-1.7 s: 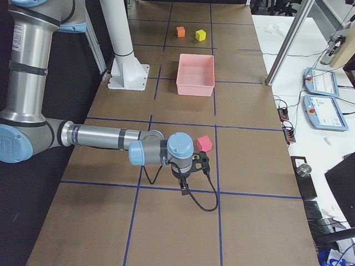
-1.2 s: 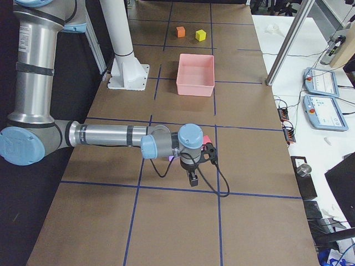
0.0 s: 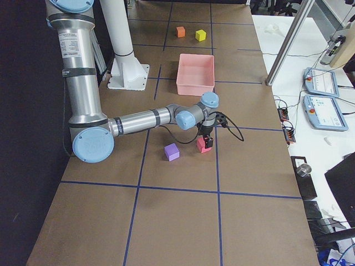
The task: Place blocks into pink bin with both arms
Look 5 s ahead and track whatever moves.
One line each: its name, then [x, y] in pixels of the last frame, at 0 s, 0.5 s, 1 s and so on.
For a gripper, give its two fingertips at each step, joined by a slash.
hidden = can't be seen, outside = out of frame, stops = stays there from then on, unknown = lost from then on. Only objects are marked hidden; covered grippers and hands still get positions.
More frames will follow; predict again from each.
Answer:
red foam block: [204, 144] [207, 138] [209, 131] [211, 114] [207, 90] [203, 66] [204, 68] [205, 71] [206, 74] stops
robot's left gripper: outside outside outside outside outside outside outside/[198, 0] [204, 12]/[198, 16] [206, 21]/[199, 24] [205, 27]/[198, 30] [202, 32]/[195, 34]
robot's right gripper: [200, 137]/[206, 149] [198, 140]/[204, 151] [203, 134]/[208, 142] [208, 112]/[211, 120] [207, 77]/[205, 84] [200, 60]/[197, 68] [197, 60]/[194, 69] [202, 75]/[204, 85] [207, 91]/[212, 102] [207, 96]/[212, 107] [207, 98]/[211, 109]

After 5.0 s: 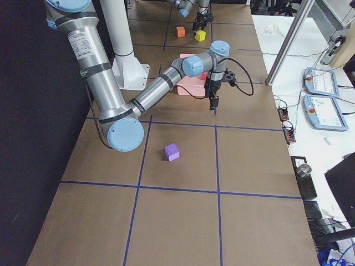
purple foam block: [172, 152] [172, 152] [172, 152] [172, 152] [172, 152] [172, 152] [172, 152] [172, 152] [177, 138] [186, 116] [195, 94]
yellow foam block: [201, 35] [201, 36] [204, 36] [210, 34] [203, 47] [196, 61] [194, 66] [194, 66] hidden hidden hidden
robot's left gripper: [202, 32]/[195, 34] [200, 35]/[195, 37] [204, 35]/[200, 36] [209, 33]/[207, 35] [201, 40]/[200, 43] [195, 46]/[193, 52] [194, 46]/[193, 52] [194, 46]/[193, 52] [194, 46]/[192, 52] [194, 41]/[191, 47] [199, 32]/[193, 37]
robot's right gripper: [207, 98]/[211, 109] [206, 98]/[211, 110] [204, 101]/[209, 113] [196, 109]/[203, 121] [182, 127]/[190, 141] [172, 139]/[179, 152] [167, 143]/[174, 156] [164, 148]/[171, 160] [168, 148]/[172, 156] [179, 126]/[181, 135] [191, 95]/[191, 102]

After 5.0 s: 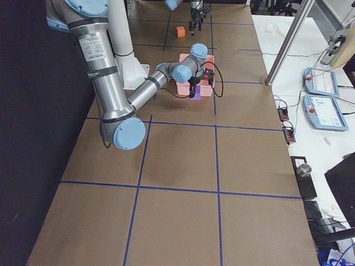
purple foam block: [195, 93] [192, 89] [188, 85] [185, 83] [185, 83] [185, 83] [185, 83] [185, 83] [185, 83] [185, 83] hidden
orange foam block: [180, 32] hidden hidden hidden hidden [180, 32] [180, 32] [180, 32] [182, 31] [185, 32] [187, 36]
robot's left gripper: [200, 31]/[194, 36] [202, 24]/[194, 28] [199, 22]/[190, 25] [190, 19]/[186, 24] [186, 18]/[186, 24] [182, 22]/[183, 28] [181, 27]/[182, 32] [181, 29]/[181, 34] [181, 31]/[181, 34] [186, 31]/[186, 33] [194, 32]/[193, 34]
robot's right gripper: [191, 92]/[191, 100] [188, 69]/[187, 75] [185, 65]/[182, 74] [188, 68]/[186, 78] [192, 73]/[191, 83] [191, 76]/[191, 86] [190, 78]/[190, 88] [190, 79]/[190, 89] [190, 79]/[190, 89] [192, 80]/[193, 91] [198, 91]/[202, 102]

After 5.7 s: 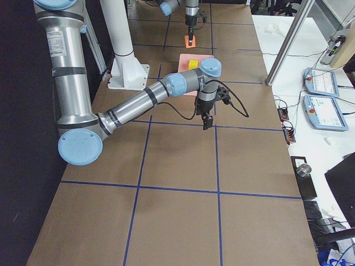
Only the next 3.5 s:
orange foam block: [190, 42] [189, 67] [187, 77] stops
robot's left gripper: [191, 44]/[191, 47] [194, 53]/[194, 58] [196, 45]/[194, 50] [210, 21]/[206, 27] outside/[205, 4] outside outside outside
robot's right gripper: [198, 118]/[205, 131] [190, 135]/[197, 150] [183, 145]/[190, 162] [177, 152]/[182, 170] [175, 157]/[178, 176] stops

